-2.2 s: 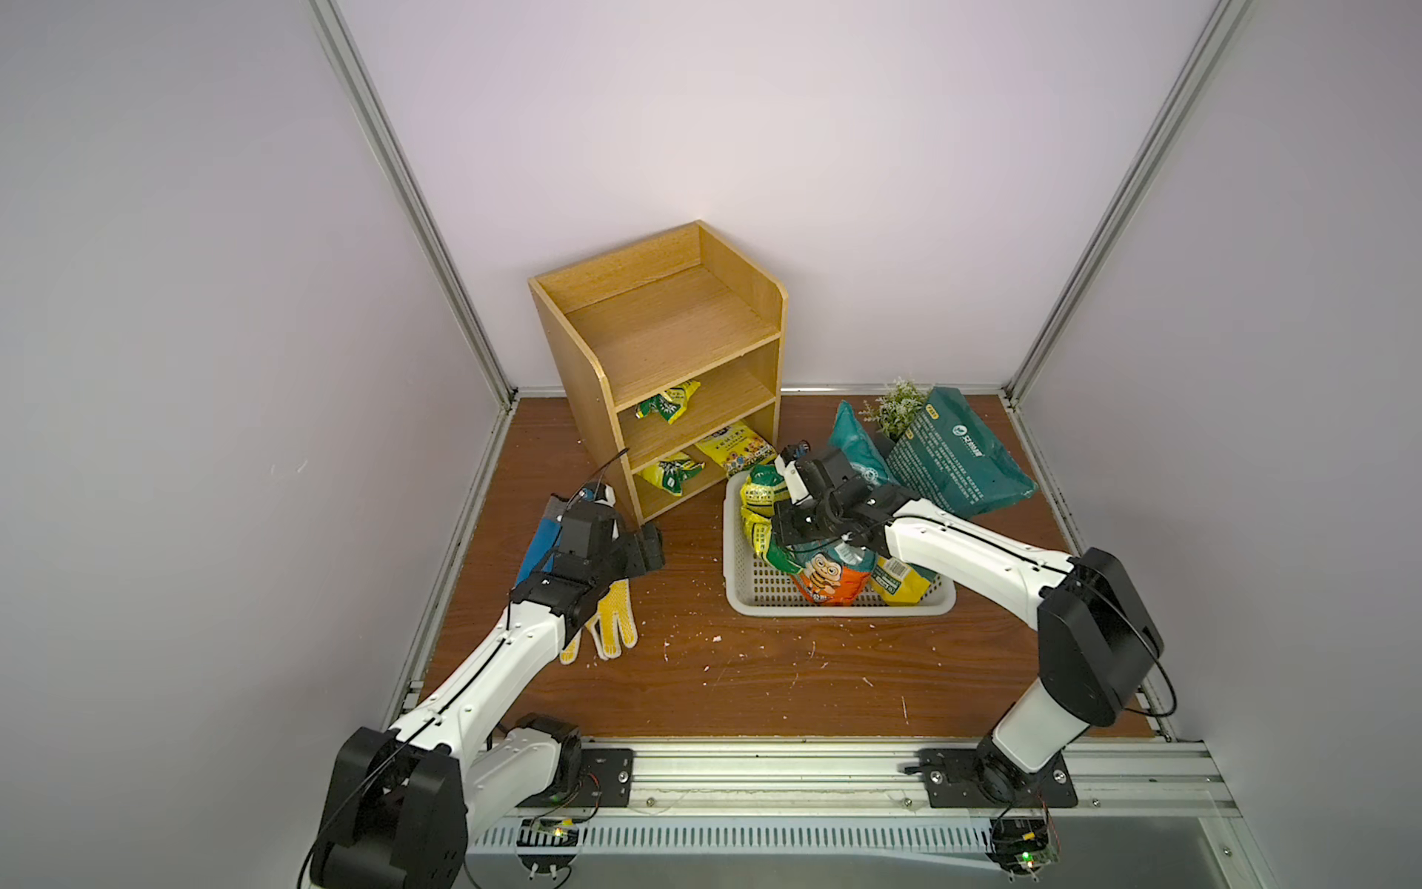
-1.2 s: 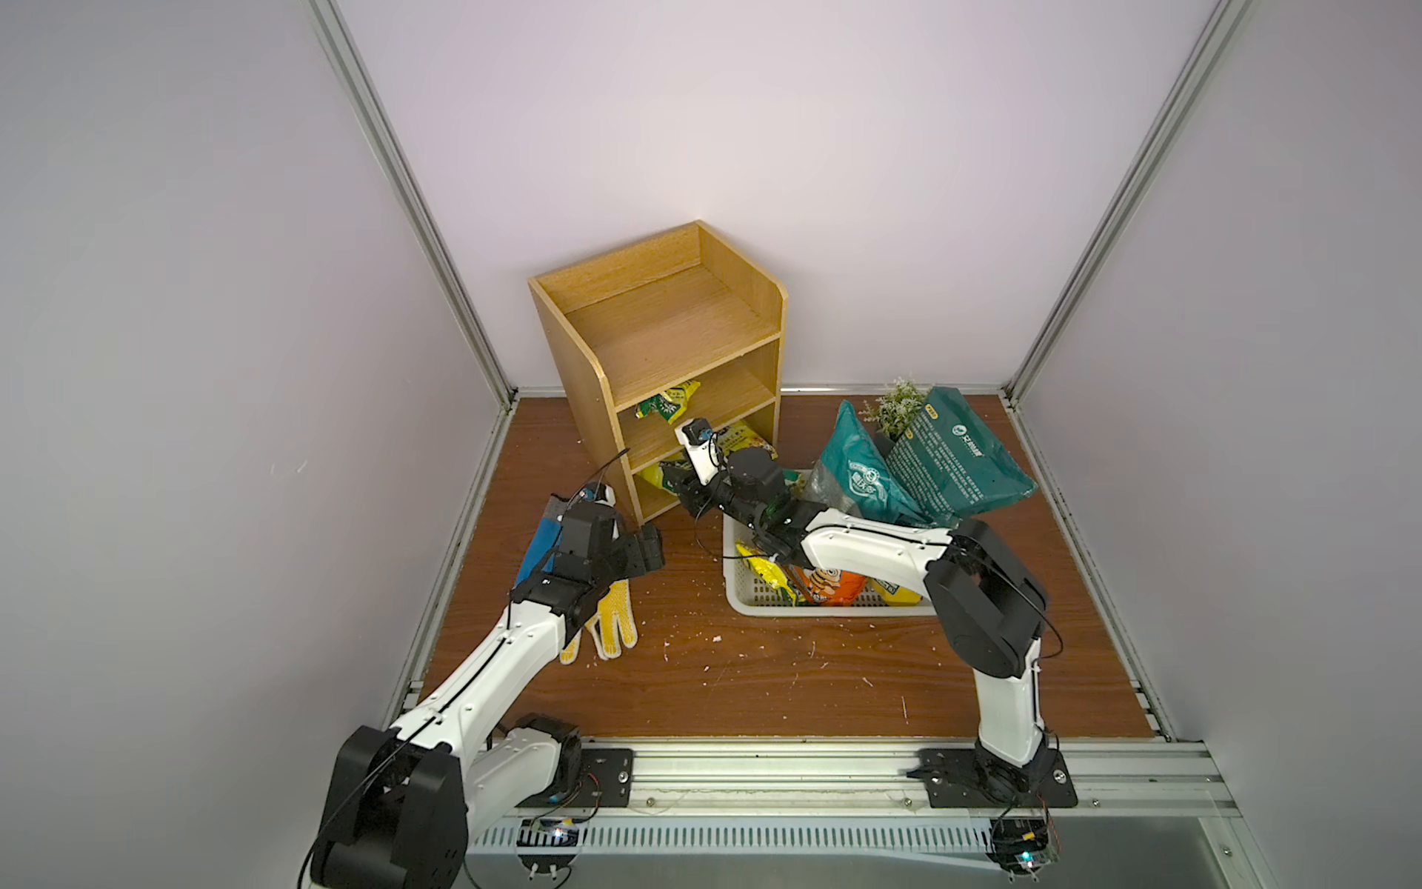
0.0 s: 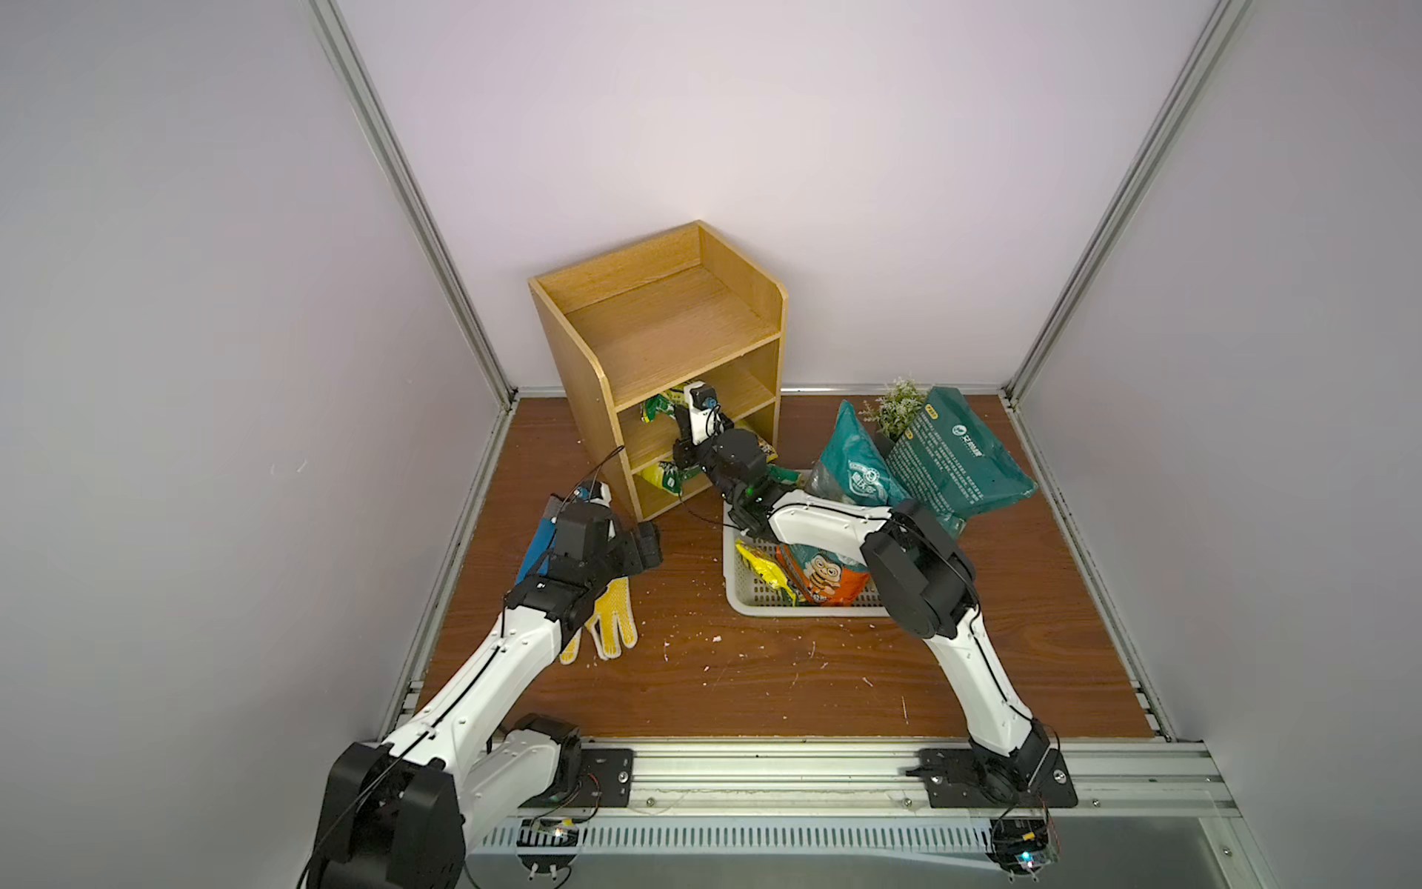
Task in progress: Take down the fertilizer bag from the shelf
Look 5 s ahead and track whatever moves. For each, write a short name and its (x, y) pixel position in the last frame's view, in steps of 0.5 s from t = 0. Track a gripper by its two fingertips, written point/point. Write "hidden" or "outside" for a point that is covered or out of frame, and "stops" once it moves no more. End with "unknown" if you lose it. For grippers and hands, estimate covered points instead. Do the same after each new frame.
green and yellow fertilizer bag: (669, 402) (699, 419) (738, 480) (761, 564) (756, 578) stops
yellow fertilizer bag: (735, 447) (735, 447) (735, 447) (735, 447) (735, 447) (735, 447) (728, 450) (706, 459) (695, 463) stops
green and yellow fertilizer bag: (673, 471) (673, 471) (673, 471) (673, 471) (673, 471) (673, 471) (664, 471) (636, 471) (624, 469) stops
wooden shelf: (664, 367) (664, 367) (664, 367) (664, 367) (664, 367) (664, 367) (658, 369) (639, 368) (626, 367) stops
robot's left gripper: (604, 542)/(656, 530) (603, 542)/(655, 530) (604, 544)/(656, 532) (604, 546)/(656, 534) (601, 546)/(654, 534) (590, 475)/(645, 460) (564, 459)/(621, 443) (515, 450)/(571, 428) (488, 443)/(543, 419) (500, 477)/(556, 450) (619, 561)/(649, 533)
robot's right gripper: (671, 408)/(674, 407) (710, 395)/(712, 394) (759, 467)/(762, 466) (775, 540)/(777, 540) (761, 566)/(764, 566) (749, 560)/(782, 553) (759, 500)/(806, 491) (758, 505)/(803, 496) (760, 505)/(804, 495) (763, 505)/(806, 495) (756, 512)/(796, 502)

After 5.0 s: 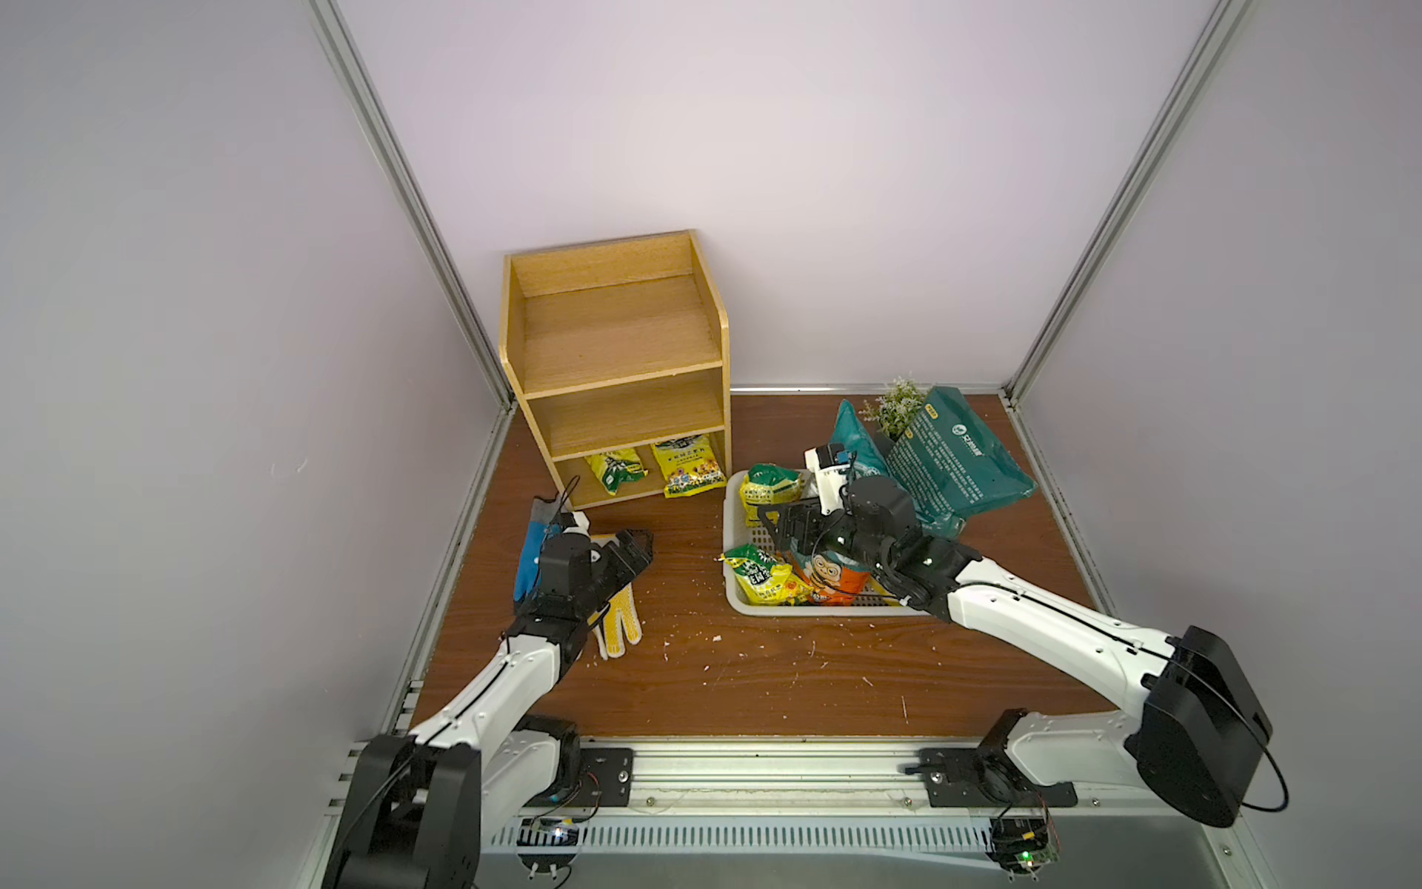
yellow fertilizer bag: (689, 465) (689, 465) (689, 464) (689, 462) (676, 474) (664, 494) (659, 512) (655, 527) (661, 530) (693, 516) (744, 513)
robot's left gripper: (619, 561)/(649, 533) (661, 522)/(681, 499) (674, 503)/(686, 488) (686, 482)/(687, 481) (672, 487)/(672, 486) (651, 486)/(652, 485) (655, 510)/(657, 509) (652, 512)/(653, 511) (649, 505)/(662, 495) (615, 487)/(654, 460) (620, 515)/(659, 487)
robot's right gripper: (756, 512)/(796, 502) (766, 509)/(806, 499) (772, 509)/(813, 497) (781, 506)/(828, 491) (788, 505)/(829, 489) (699, 541)/(731, 492) (665, 543)/(686, 482) (637, 528)/(641, 509) (647, 525)/(653, 506) (694, 509)/(704, 493) (762, 489)/(776, 475)

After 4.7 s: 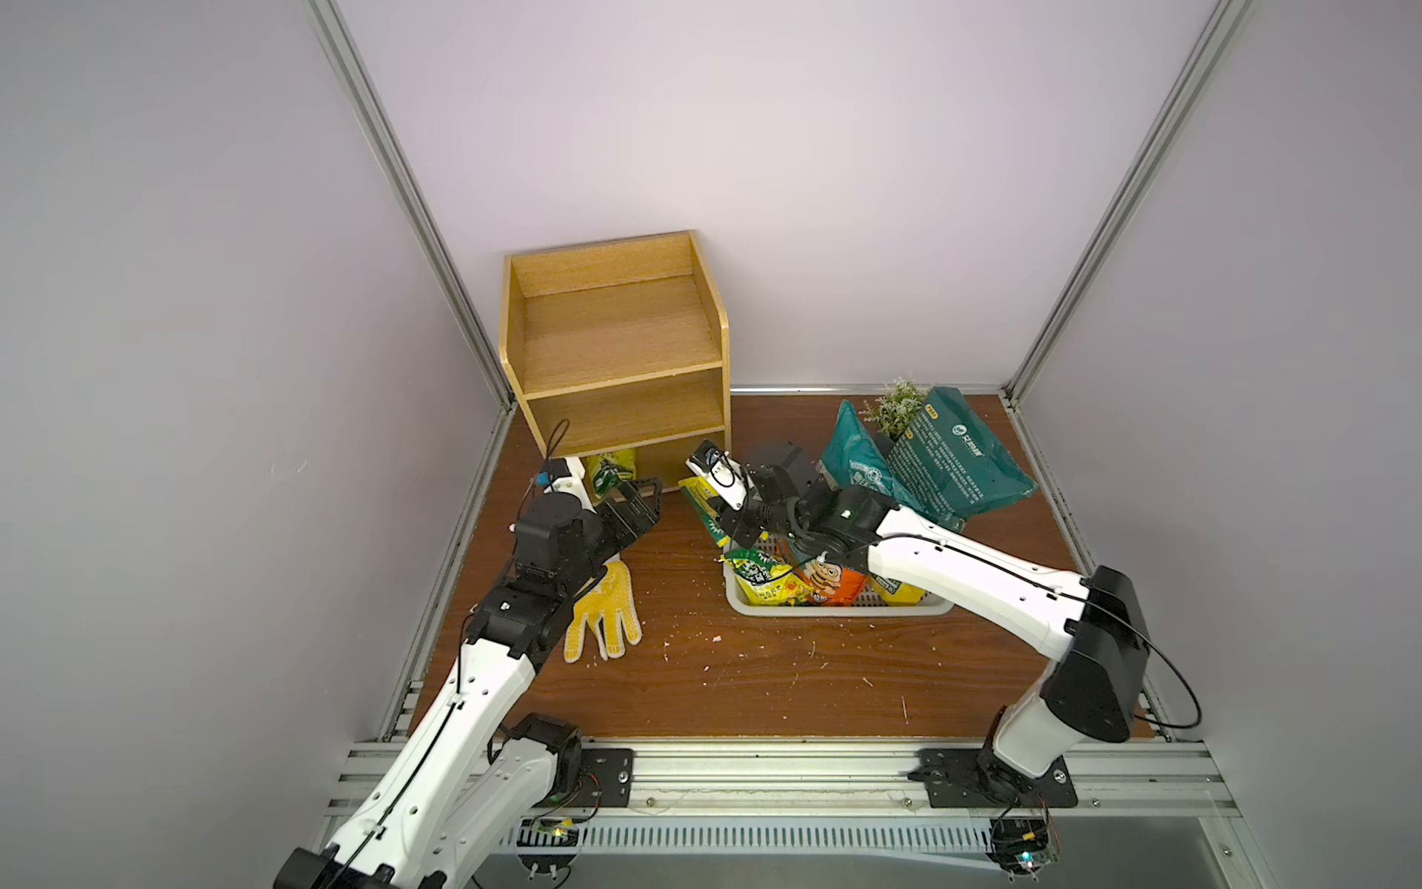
yellow fertilizer bag: (711, 513) (760, 513) stops
robot's left gripper: (620, 509)/(658, 482) (621, 515)/(660, 486) (619, 526)/(661, 499) (621, 541)/(651, 515) (622, 489)/(635, 471) (633, 476)/(642, 460) (639, 473)/(639, 471) (626, 467)/(627, 466) (621, 494)/(630, 489) stops
robot's right gripper: (710, 499)/(722, 483) (756, 500)/(770, 487) (754, 519)/(766, 508) (770, 472)/(812, 446) (777, 494)/(818, 469) (786, 494)/(828, 467) (790, 493)/(832, 466) (794, 486)/(837, 460) (785, 492)/(827, 465) (784, 494)/(824, 467) (774, 506)/(812, 480)

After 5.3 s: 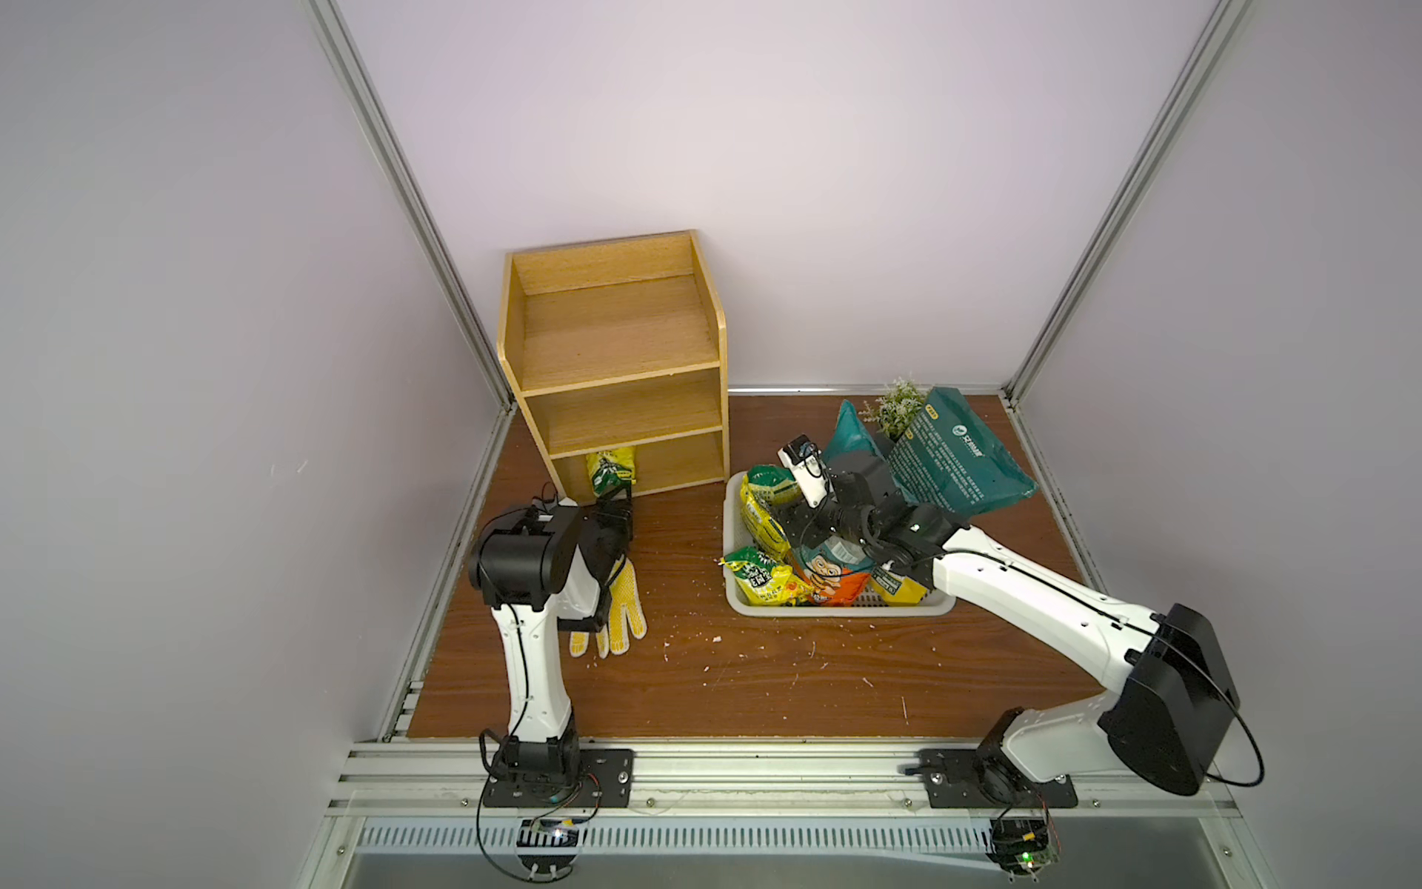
green and yellow fertilizer bag: (611, 469) (611, 469) (611, 469) (612, 468) (614, 467) (615, 468) (618, 481) (630, 504) (623, 523) (635, 539) (632, 535)
robot's left gripper: (630, 502)/(630, 484) (634, 478)/(630, 461) (634, 482)/(631, 464) (637, 478)/(635, 460) (640, 480)/(639, 462) (642, 473)/(641, 472) (641, 493)/(641, 492) (636, 473)/(637, 472) (647, 510)/(648, 509) (652, 520)/(653, 519) (650, 522)/(651, 522)
robot's right gripper: (768, 511)/(805, 483) (764, 518)/(800, 490) (764, 518)/(800, 489) (765, 518)/(801, 489) (766, 517)/(802, 488) (766, 517)/(802, 487) (760, 523)/(795, 491) (727, 544)/(759, 494) (689, 553)/(704, 486) (649, 566)/(651, 530) (635, 547)/(640, 514)

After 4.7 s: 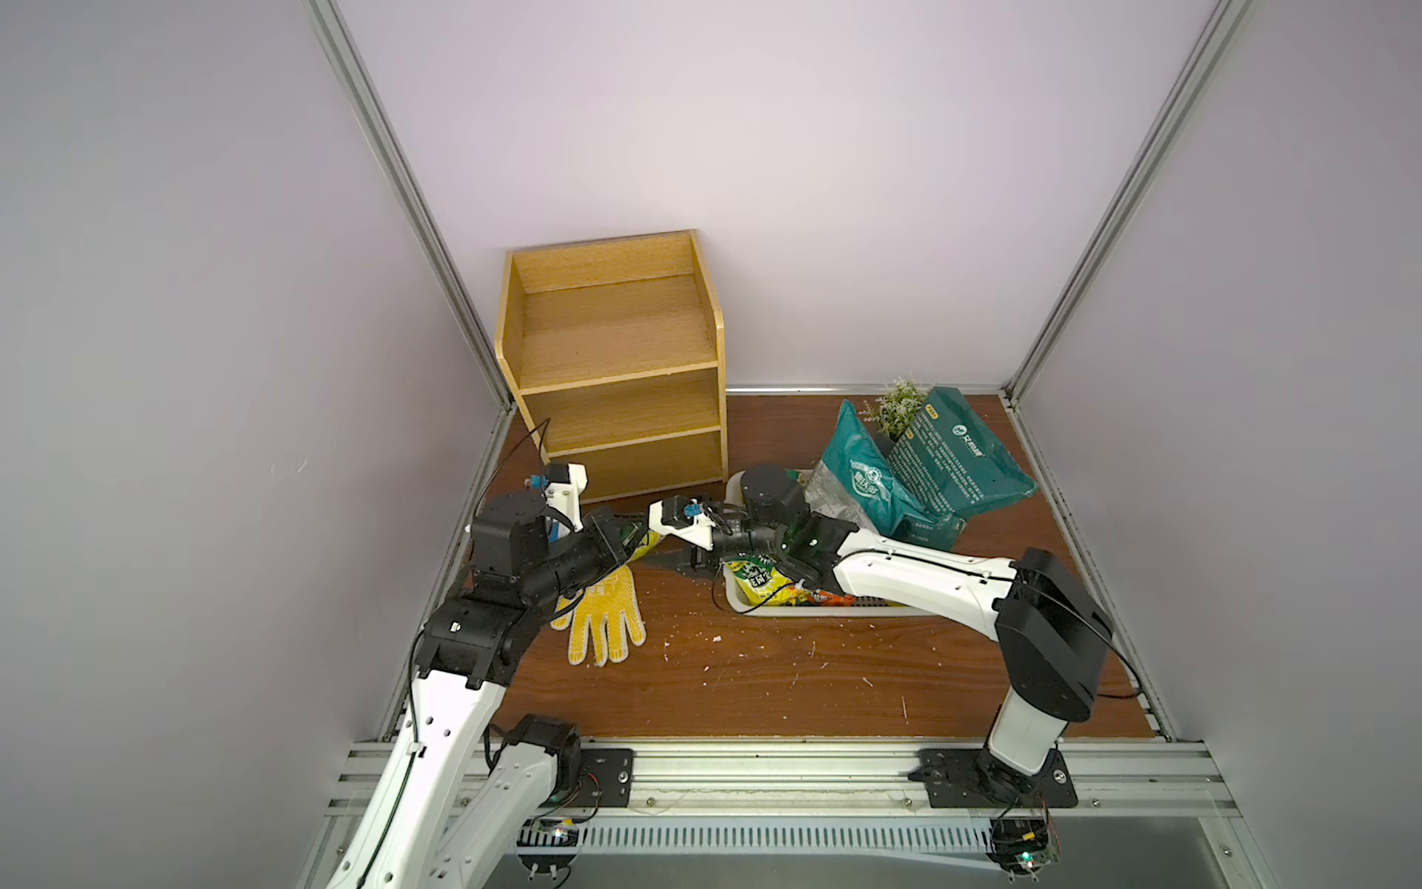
green and yellow fertilizer bag: (635, 540) (630, 530) (661, 526) (755, 525) (797, 539) (808, 560) (820, 578) stops
robot's left gripper: (651, 522)/(652, 521) (649, 522)/(650, 521) (626, 517)/(654, 492) (587, 472)/(626, 443) (598, 493)/(634, 463) (598, 494)/(634, 464) (601, 498)/(636, 468) (571, 504)/(618, 479) (537, 510)/(598, 498) (542, 517)/(603, 510) (547, 522)/(606, 515)
robot's right gripper: (639, 564)/(640, 527) (633, 528)/(639, 504) (655, 525)/(656, 522) (777, 516)/(780, 513) (823, 536)/(826, 534) (822, 577)/(825, 575) (837, 598)/(840, 597) (809, 591)/(837, 582) (876, 483)/(935, 477) (1034, 426)/(1110, 447) (1033, 474)/(1092, 500)

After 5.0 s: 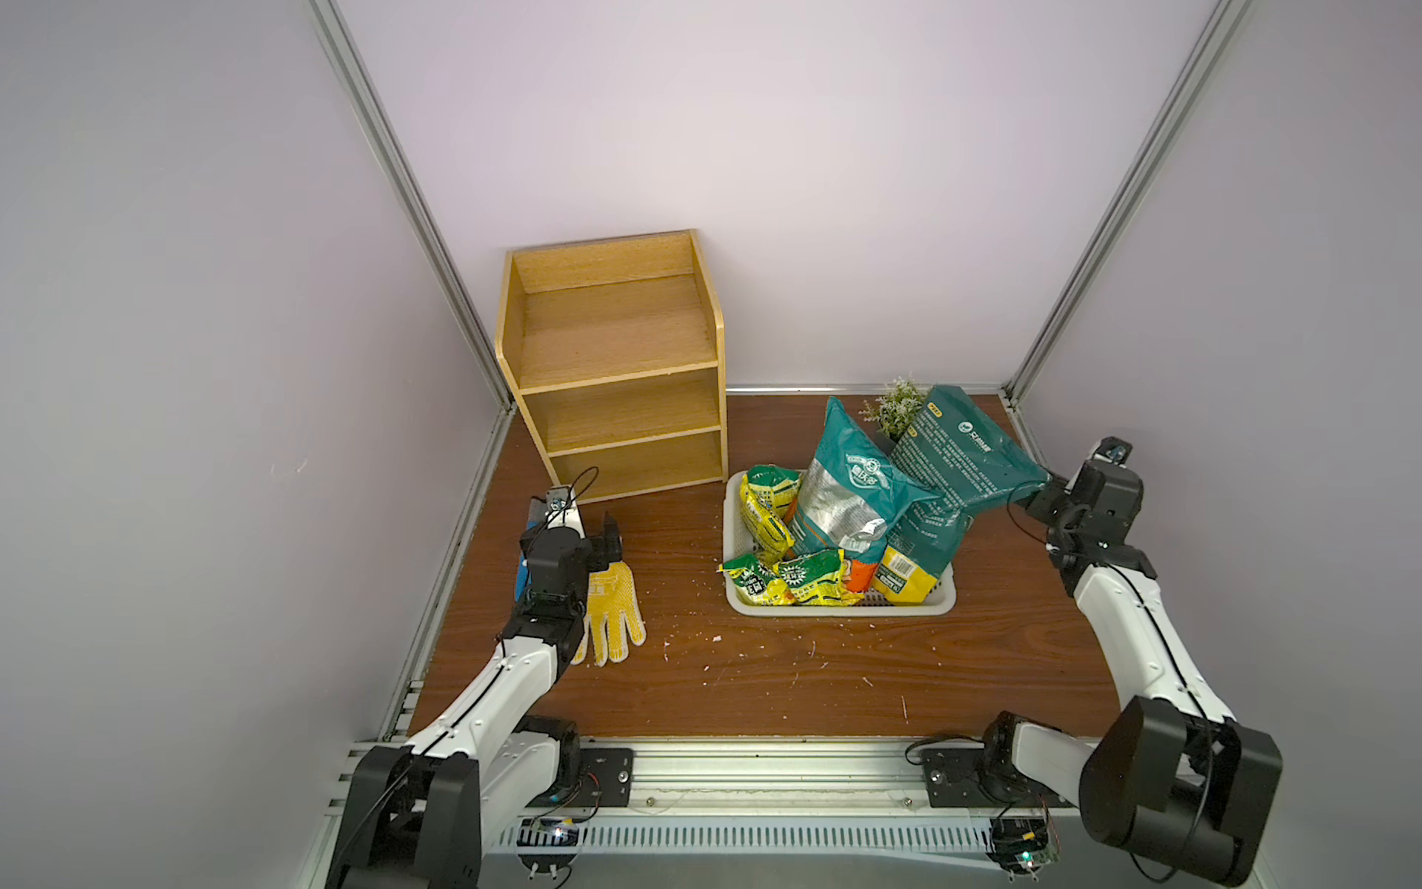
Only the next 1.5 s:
green and yellow fertilizer bag: (818, 578) (814, 578) (800, 579) (789, 580)
robot's left gripper: (547, 522)/(606, 515) (516, 534)/(575, 517) (512, 549)/(568, 529) (557, 521)/(612, 518)
robot's right gripper: (1033, 474)/(1092, 500) (946, 507)/(995, 515) (920, 521)/(975, 520) (920, 519)/(975, 517)

